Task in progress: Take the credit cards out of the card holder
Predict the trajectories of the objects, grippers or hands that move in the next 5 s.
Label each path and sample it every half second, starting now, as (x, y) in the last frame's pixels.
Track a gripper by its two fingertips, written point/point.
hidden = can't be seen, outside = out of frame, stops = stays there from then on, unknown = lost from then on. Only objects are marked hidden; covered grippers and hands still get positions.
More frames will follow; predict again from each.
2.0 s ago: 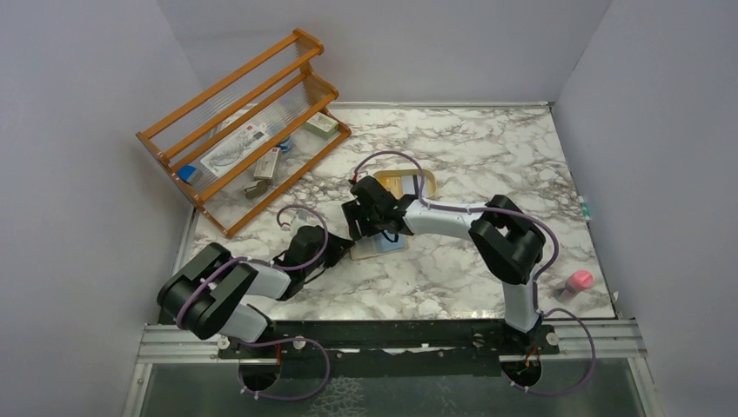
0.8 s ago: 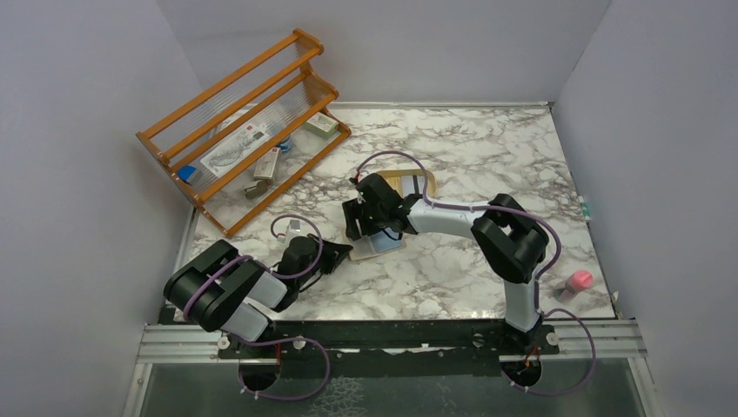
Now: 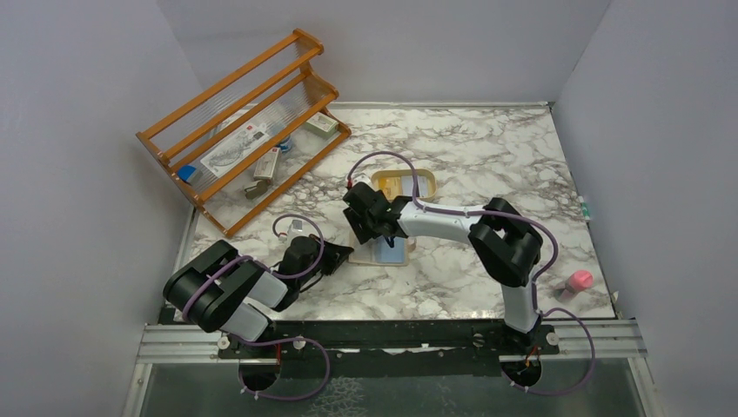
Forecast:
beige card holder with blue pocket: (379, 245) (378, 248) (378, 248) (378, 248) (379, 251) (389, 269) (405, 281) (385, 296) (376, 301) stops
robot's left gripper: (351, 248)/(351, 248) (350, 248)/(350, 248) (350, 249)/(350, 249) (350, 249)/(350, 249) (350, 250)/(350, 250) (348, 251)/(348, 251) (349, 248)/(349, 248) (380, 259)/(380, 259) (375, 261)/(376, 260) (357, 225)/(358, 224) (324, 227)/(327, 225)
robot's right gripper: (366, 233)/(385, 222) (375, 232)/(395, 222) (353, 234)/(373, 223) (351, 236)/(370, 225) (358, 244)/(378, 232) (369, 252)/(390, 241) (388, 262)/(408, 250) (378, 264)/(398, 253) (374, 266)/(394, 255) (370, 249)/(390, 240) (367, 278)/(394, 258)

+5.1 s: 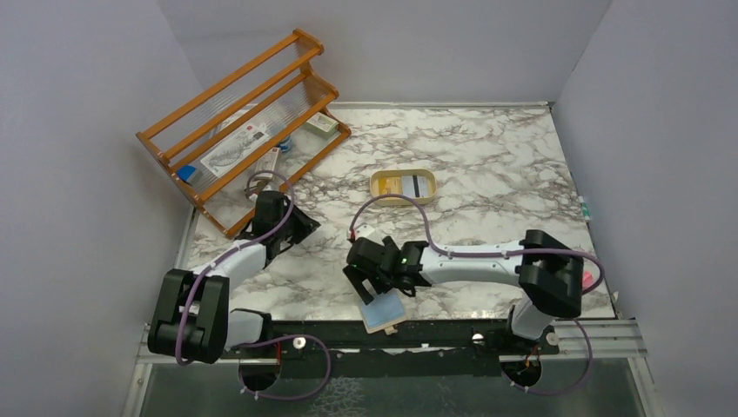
beige card holder with blue pocket: (376, 301) (376, 301) (376, 301) (370, 284) (362, 258) (369, 255) (373, 252) stops
robot's left gripper: (315, 226)/(318, 223) (304, 229)/(307, 226) (302, 234)/(305, 230) (302, 234)/(305, 230) (315, 242)/(318, 239) (327, 252)/(332, 246) (337, 248)/(342, 241) (339, 248)/(341, 243) stops
robot's right gripper: (364, 291)/(391, 271) (352, 305)/(381, 287) (358, 300)/(385, 284) (361, 289)/(383, 271) (351, 272)/(364, 246) (360, 267)/(370, 241) (360, 268)/(369, 242) (360, 268)/(369, 242) (360, 268)/(369, 242) (358, 267)/(369, 241) (361, 262)/(375, 237)

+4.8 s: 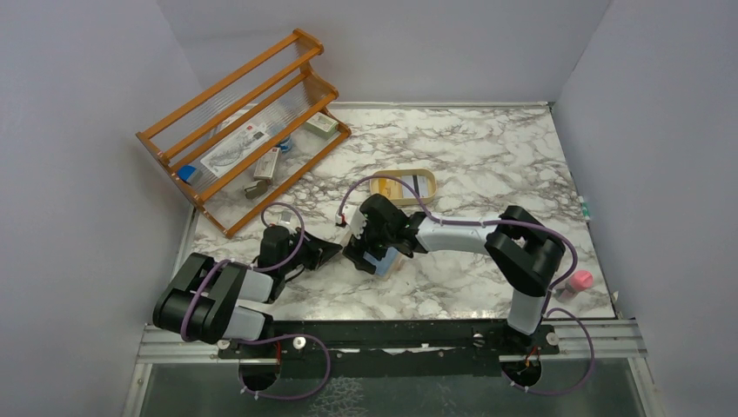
robot's right gripper: (358, 266)/(369, 240) (353, 245)/(371, 224) (350, 239)/(372, 220) (355, 244)/(377, 224) (363, 253)/(384, 233) (362, 265)/(380, 242) (352, 263)/(369, 241) (355, 256)/(370, 238) stops

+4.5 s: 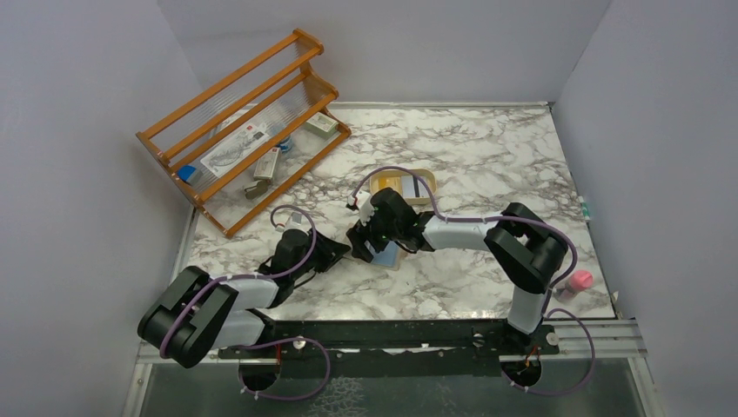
robot's left gripper: (346, 250)/(349, 246) (339, 240)/(342, 236) (338, 241)/(340, 238) (337, 237)/(337, 236) (337, 239)/(338, 237) (339, 239)/(339, 239) (345, 224)/(345, 224) (333, 201)/(333, 201) (342, 207)/(342, 207) (358, 208)/(358, 208) (371, 215)/(371, 215)
robot's right gripper: (353, 255)/(367, 237) (352, 255)/(365, 236) (352, 255)/(365, 236) (352, 255)/(365, 237) (352, 255)/(365, 237) (352, 255)/(365, 237) (359, 256)/(375, 237) (378, 228)/(401, 210) (375, 230)/(400, 214) (394, 211)/(423, 203) (424, 202)/(456, 204)

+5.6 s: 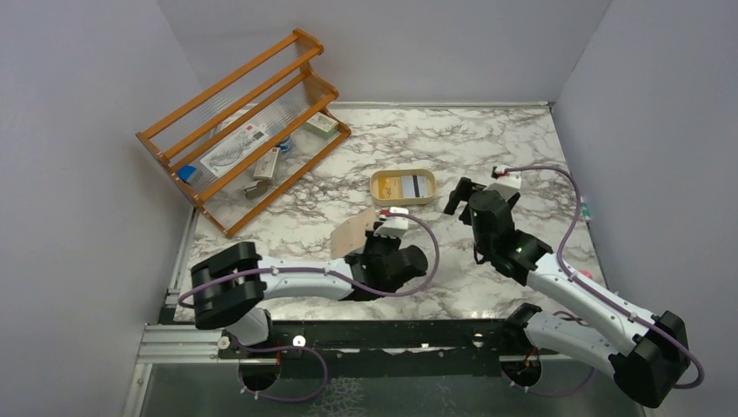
beige card holder with blue pocket: (359, 236) (369, 218) (381, 238) (381, 249) (368, 253) (357, 256) stops
robot's left gripper: (375, 227)/(375, 227) (371, 198)/(371, 198) (382, 212)/(382, 212) (344, 245)/(344, 245) (331, 256)/(331, 256) (324, 260)/(324, 260) stops
robot's right gripper: (454, 192)/(486, 201) (438, 194)/(470, 196) (397, 213)/(418, 202) (381, 230)/(389, 228) (358, 241)/(372, 248) (342, 243)/(358, 252) (331, 243)/(347, 252) (325, 250)/(336, 259) (323, 252)/(334, 261) (332, 255)/(338, 260) (342, 249)/(348, 253)

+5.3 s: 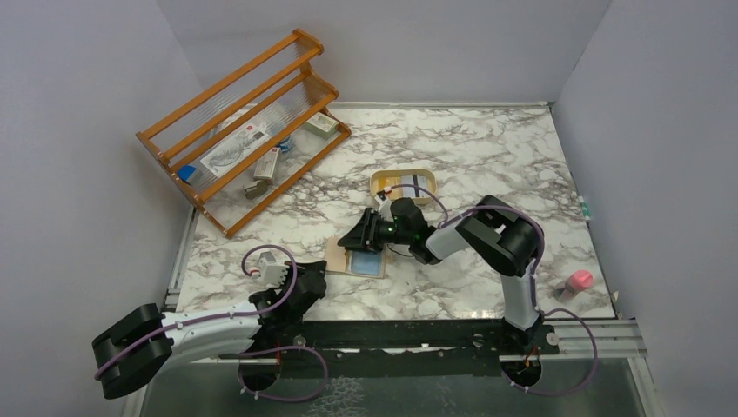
robot's right gripper: (339, 243)/(344, 247) (346, 248)/(355, 252) (338, 254)/(346, 259) (337, 250)/(343, 255) (326, 242)/(334, 248) (326, 244)/(336, 250) (337, 242)/(345, 247) (341, 245)/(345, 248) (344, 248)/(347, 249) (343, 244)/(343, 244) (359, 235)/(359, 235)

